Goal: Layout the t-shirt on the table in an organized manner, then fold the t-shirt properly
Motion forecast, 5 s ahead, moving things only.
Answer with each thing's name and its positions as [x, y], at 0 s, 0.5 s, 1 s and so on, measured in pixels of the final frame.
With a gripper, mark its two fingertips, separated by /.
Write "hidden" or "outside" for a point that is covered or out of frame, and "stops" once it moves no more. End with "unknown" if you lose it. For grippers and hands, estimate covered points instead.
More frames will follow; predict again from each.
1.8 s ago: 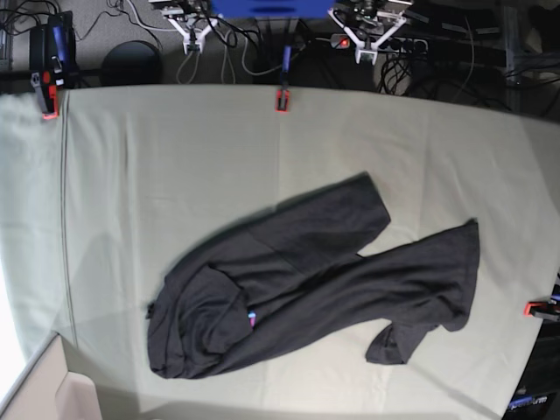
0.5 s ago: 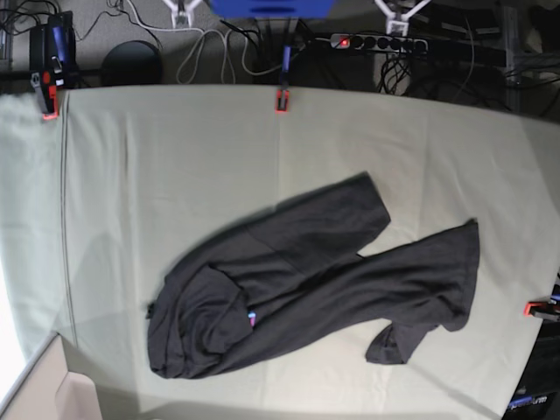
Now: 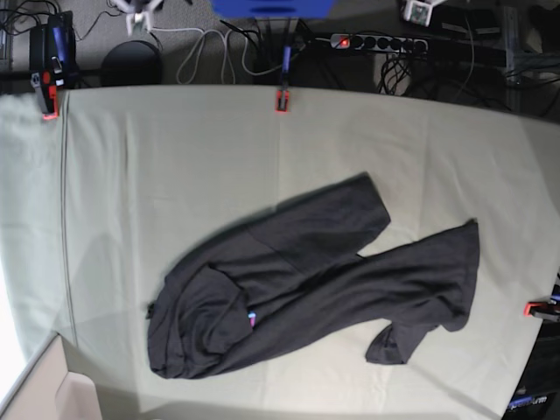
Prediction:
dark gray t-shirt: [306, 282] [306, 282] [306, 282] [306, 282] [306, 282] [306, 282] [306, 282] [306, 282] [320, 276] [343, 266] [349, 263]
robot's left gripper: [404, 9]/[403, 9] [420, 122]/[419, 122] [396, 179]/[395, 179] [398, 204]/[398, 204] [488, 222]/[485, 225] [479, 227]/[475, 231] [495, 214]/[470, 233] [481, 225]/[457, 244] [491, 216]/[491, 217] [548, 172]/[547, 173] [545, 159]/[545, 159]
robot's right gripper: [157, 4]/[156, 4] [147, 120]/[146, 120] [182, 150]/[181, 150] [233, 139]/[200, 147] [285, 124]/[254, 137] [284, 120]/[253, 133] [283, 116]/[252, 129] [282, 110]/[252, 122] [283, 108]/[252, 121] [337, 159]/[305, 169] [351, 190]/[324, 204]

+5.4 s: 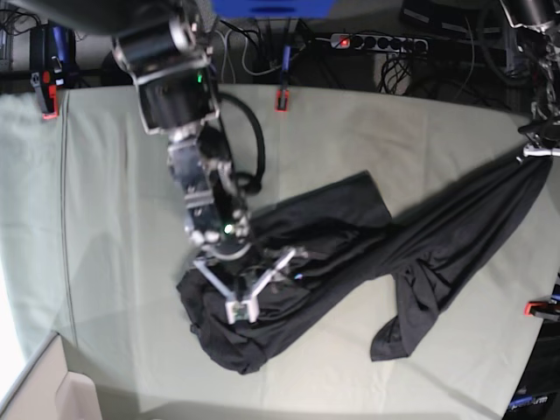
dark gray t-shirt: [350, 262] [350, 262] [357, 259] [329, 231] [327, 218] [324, 205] [322, 192] [322, 192] [322, 192] [322, 192] [327, 191]
robot's left gripper: [545, 155]/[544, 156] [545, 155]/[544, 155] [547, 161]/[547, 161] outside outside [543, 120]/[542, 121] [552, 132]/[534, 148] [553, 238]/[529, 266] [480, 282]/[446, 291] [457, 278]/[456, 278] [470, 286]/[468, 286]
robot's right gripper: [279, 282]/[248, 285] [254, 279]/[232, 280] [214, 288]/[212, 288] [124, 208]/[122, 208] [119, 134]/[117, 134] [135, 97]/[133, 97] [155, 103]/[130, 106] [155, 226]/[119, 228] [158, 251]/[123, 252] [168, 272]/[136, 271] [190, 287]/[162, 285]

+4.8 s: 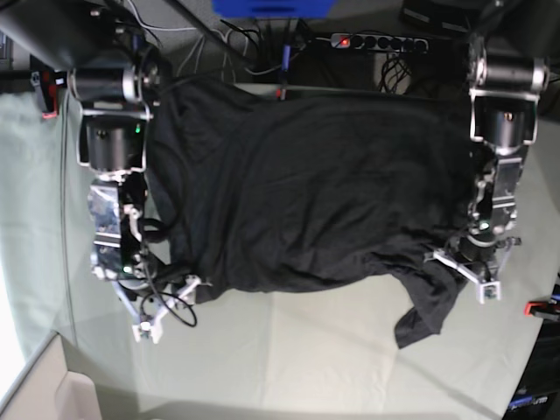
dark gray t-shirt: [323, 192] [333, 190] [341, 171] [341, 149] [341, 149] [341, 149] [341, 149] [341, 149] [343, 149] [340, 144] [340, 143]
robot's left gripper: [464, 276]/[463, 277] [508, 260]/[507, 261] [540, 208]/[539, 209] [551, 141]/[551, 142] [549, 132]/[543, 141] outside/[539, 192] [540, 206]/[516, 237] [514, 216]/[507, 224] [548, 225]/[548, 226] [554, 201]/[554, 202] [553, 197]/[553, 198]
robot's right gripper: [185, 293]/[155, 291] [175, 277]/[173, 276] [175, 200]/[172, 201] [161, 115]/[159, 117] [150, 108]/[122, 118] [151, 115]/[122, 125] [152, 114]/[123, 124] [152, 114]/[123, 124] [227, 174]/[197, 190] [313, 193]/[289, 214] [308, 189]/[286, 206]

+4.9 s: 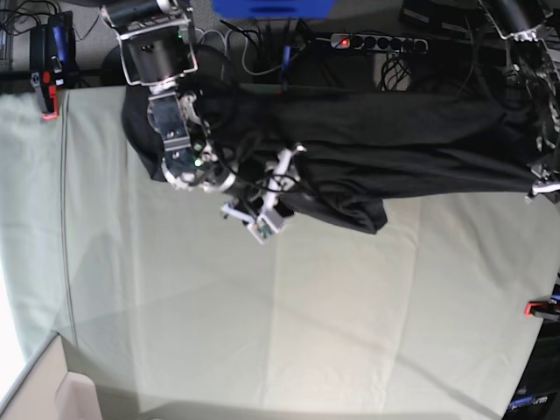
dark gray t-shirt: [339, 143] [341, 146] [328, 220] [316, 232] [312, 233] stops
robot's left gripper: [553, 197]/[552, 198] [551, 211]/[551, 212] [516, 358]/[515, 359] outside [526, 399]/outside [534, 265]/[495, 290] [534, 180]/[497, 205] [532, 127]/[495, 148] [533, 131]/[497, 153] [533, 132]/[497, 155] [534, 138]/[499, 162]
robot's right gripper: [312, 194]/[290, 211] [278, 195]/[276, 196] [185, 338]/[183, 340] outside [169, 371]/[132, 372] [121, 266]/[84, 268] [130, 188]/[85, 195] [137, 155]/[90, 161] [149, 132]/[101, 142] [155, 119]/[114, 127] [154, 120]/[120, 123]

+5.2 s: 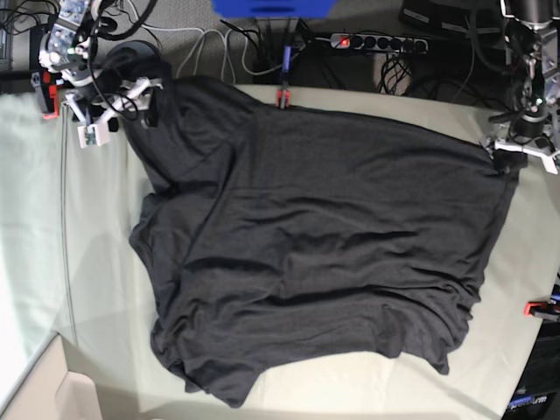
robot's left gripper: [530, 143]/[494, 165] [521, 148]/[496, 163] [514, 154]/[500, 162] [493, 152]/[492, 152] [507, 129]/[506, 130] [518, 131]/[517, 132] [517, 131]/[517, 131] [513, 129]/[512, 130] [513, 129]/[512, 129] [519, 147]/[518, 148] [522, 167]/[521, 167]
robot's right gripper: [152, 120]/[119, 123] [151, 119]/[119, 123] [137, 123]/[133, 124] [99, 116]/[97, 116] [91, 98]/[89, 98] [98, 86]/[97, 86] [108, 76]/[85, 77] [116, 100]/[91, 100] [126, 96]/[104, 94] [102, 109]/[101, 109] [87, 151]/[86, 151]

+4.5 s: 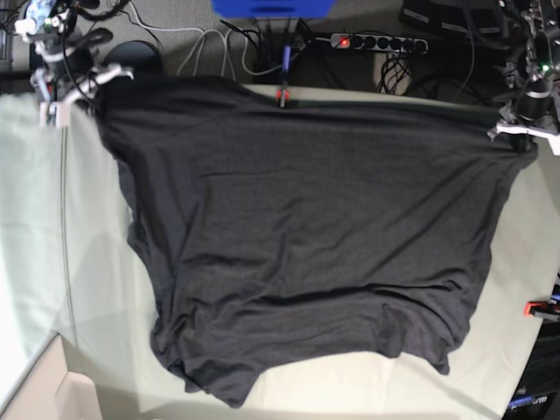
dark gray t-shirt: [310, 224] [308, 238] [305, 254] [302, 267] [302, 268] [302, 268] [302, 268] [302, 268] [304, 268] [308, 270] [312, 272]
robot's left gripper: [519, 147]/[518, 148] [522, 167]/[521, 167] [528, 215]/[527, 216] [524, 228]/[523, 229] [486, 246]/[482, 249] [527, 221]/[507, 238] [511, 196]/[492, 214] [503, 205]/[501, 207] [504, 198]/[503, 200] [505, 195]/[503, 197] [510, 196]/[508, 197]
robot's right gripper: [102, 109]/[101, 109] [87, 151]/[86, 151] [95, 200]/[94, 200] [108, 239]/[107, 239] [114, 242]/[112, 242] [93, 229]/[69, 223] [107, 201]/[83, 195] [113, 186]/[89, 181] [104, 176]/[100, 175] [106, 230]/[105, 230] [120, 273]/[119, 273]

